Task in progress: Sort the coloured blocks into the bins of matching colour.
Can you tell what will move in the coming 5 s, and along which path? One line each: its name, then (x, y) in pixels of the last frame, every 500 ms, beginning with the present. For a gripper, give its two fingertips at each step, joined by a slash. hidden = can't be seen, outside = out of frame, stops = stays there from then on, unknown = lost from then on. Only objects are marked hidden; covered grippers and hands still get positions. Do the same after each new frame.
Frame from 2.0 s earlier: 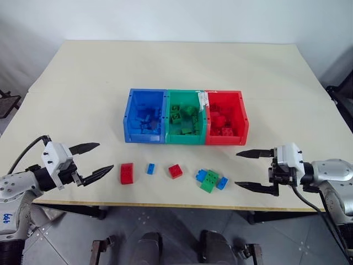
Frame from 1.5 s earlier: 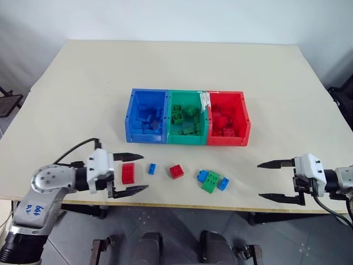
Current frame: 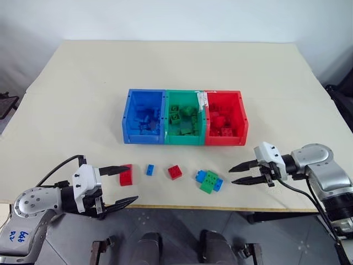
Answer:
small blue brick: (218, 185) (219, 185) (220, 185) (223, 176) (174, 140) (136, 112) (135, 111) (133, 112) (139, 110) (140, 110) (134, 111)
large green block: (209, 182) (211, 182) (211, 182) (208, 182) (206, 181) (204, 181) (205, 181) (204, 181) (207, 180) (212, 179) (195, 118)
left gripper: (130, 168)/(138, 197) (146, 168)/(152, 198) (148, 167)/(153, 197) (143, 162)/(150, 190) (113, 161)/(129, 183) (103, 157)/(122, 177) (145, 149)/(156, 174) (154, 153)/(159, 182) (145, 160)/(153, 188) (145, 154)/(153, 182) (123, 150)/(136, 174)
right gripper: (228, 171)/(231, 182) (223, 178)/(224, 205) (220, 177)/(216, 192) (225, 171)/(221, 182) (177, 135)/(172, 148) (154, 103)/(144, 127) (224, 144)/(221, 171) (223, 165)/(222, 190) (205, 166)/(201, 190) (210, 168)/(206, 189) (197, 108)/(186, 127)

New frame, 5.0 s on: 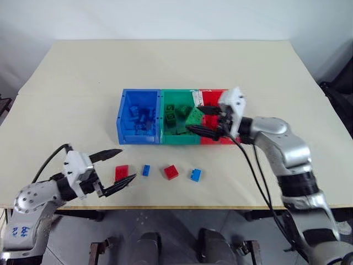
small blue brick: (134, 111) (133, 111) (132, 112) (130, 113) (127, 113) (126, 113) (127, 113) (126, 114) (128, 113) (132, 112) (137, 111)
large green block: (195, 118) (185, 116) (183, 122) (179, 126) (177, 126) (176, 126) (176, 126) (176, 126) (178, 126) (182, 126) (186, 126)
square blue block: (196, 175) (195, 175) (195, 175) (191, 171) (181, 156) (156, 131) (138, 123) (133, 121) (136, 121) (139, 120) (144, 119)
square red block: (171, 172) (170, 172) (170, 172) (168, 173) (166, 173) (166, 173) (166, 174) (166, 174) (167, 173) (170, 172) (192, 138)
large curved red block: (121, 176) (121, 176) (121, 176) (119, 177) (117, 178) (116, 180) (116, 180) (116, 180) (117, 180) (121, 178) (124, 176)
left gripper: (123, 150)/(136, 174) (126, 151)/(138, 175) (139, 150)/(149, 175) (139, 154)/(147, 180) (125, 156)/(137, 181) (105, 160)/(123, 181) (92, 161)/(112, 181) (95, 156)/(111, 177) (145, 160)/(154, 183) (166, 164)/(173, 180) (190, 134)/(196, 145)
right gripper: (197, 108)/(186, 127) (198, 120)/(190, 140) (209, 144)/(205, 167) (202, 154)/(199, 178) (184, 147)/(180, 163) (163, 123)/(157, 139) (161, 109)/(152, 131) (209, 144)/(206, 172) (229, 156)/(226, 184) (230, 159)/(225, 187) (248, 147)/(232, 169)

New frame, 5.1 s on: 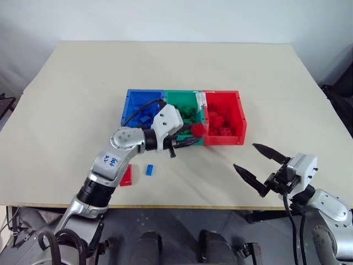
small blue brick: (138, 111) (138, 111) hidden (133, 112) (134, 112) (136, 112) (133, 112) (131, 112) (128, 113) (131, 112) (133, 112)
large green block: (187, 126) hidden (179, 126) (183, 126) (184, 126) (185, 126) (183, 126) (181, 126) (179, 126) (182, 126) (183, 126)
square blue block: (145, 119) (145, 119) (136, 121) (141, 120) (142, 120) (143, 120) (141, 120) (138, 120) (136, 120) (139, 119) (141, 119)
square red block: (198, 130) (215, 116) (206, 129) (210, 129) (211, 129) (212, 129) (210, 129) (208, 129) (206, 129) (209, 129) (210, 129)
small blue brick: (149, 170) (150, 171) (143, 173) (146, 172) (147, 171) (148, 171) (145, 158) (140, 143) (136, 128) (140, 127) (142, 127)
large curved red block: (125, 175) hidden (119, 179) (123, 177) (125, 176) (128, 175) (127, 176) (126, 176) (125, 177) (127, 176) (129, 175)
left gripper: (196, 126)/(202, 137) (223, 102)/(229, 118) (160, 116)/(170, 143) (150, 136)/(154, 161) (151, 147)/(153, 170) (152, 158)/(152, 178) (143, 146)/(148, 162) (132, 126)/(143, 145) (121, 107)/(138, 127) (111, 141)/(122, 168) (120, 160)/(120, 188)
right gripper: (252, 144)/(233, 164) (281, 140)/(252, 153) (232, 144)/(217, 169) (225, 155)/(216, 182) (226, 162)/(219, 190) (227, 169)/(222, 198) (227, 160)/(220, 187) (228, 149)/(218, 175) (229, 137)/(216, 163) (218, 149)/(213, 177) (218, 159)/(217, 188)

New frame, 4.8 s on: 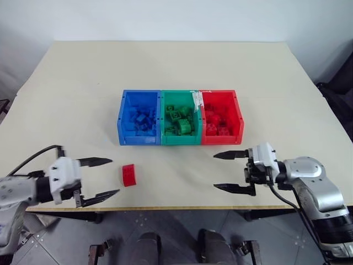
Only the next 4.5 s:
large green block: (184, 126) (183, 126) (183, 126) (184, 126) (184, 126) (184, 126) (185, 126) (184, 126) (178, 127) (175, 127)
square blue block: (141, 119) (140, 119) (140, 119) (141, 119) (141, 119) (142, 119) (143, 118) hidden hidden (131, 121)
square red block: (211, 129) (210, 129) (210, 129) (211, 129) (211, 129) (212, 129) (213, 129) (212, 129) (205, 129) (202, 129)
small blue brick: (143, 127) (142, 127) (142, 127) (143, 127) (144, 127) (144, 127) (145, 127) hidden (134, 130) (133, 130)
large curved red block: (129, 175) (128, 176) (129, 174) (129, 175) (129, 176) (133, 171) (156, 148) (198, 114) (213, 107) (208, 113)
left gripper: (113, 161)/(120, 190) (130, 159)/(121, 186) (141, 164)/(130, 188) (135, 164)/(127, 189) (130, 164)/(124, 190) (132, 163)/(128, 188) (153, 142)/(152, 159) (191, 109)/(195, 123) (185, 97)/(191, 118) (143, 116)/(150, 142)
right gripper: (213, 156)/(213, 185) (225, 163)/(223, 192) (227, 167)/(224, 195) (226, 166)/(224, 194) (226, 165)/(223, 193) (227, 163)/(223, 190) (238, 151)/(228, 176) (260, 150)/(242, 168) (258, 150)/(239, 168) (243, 150)/(229, 173)

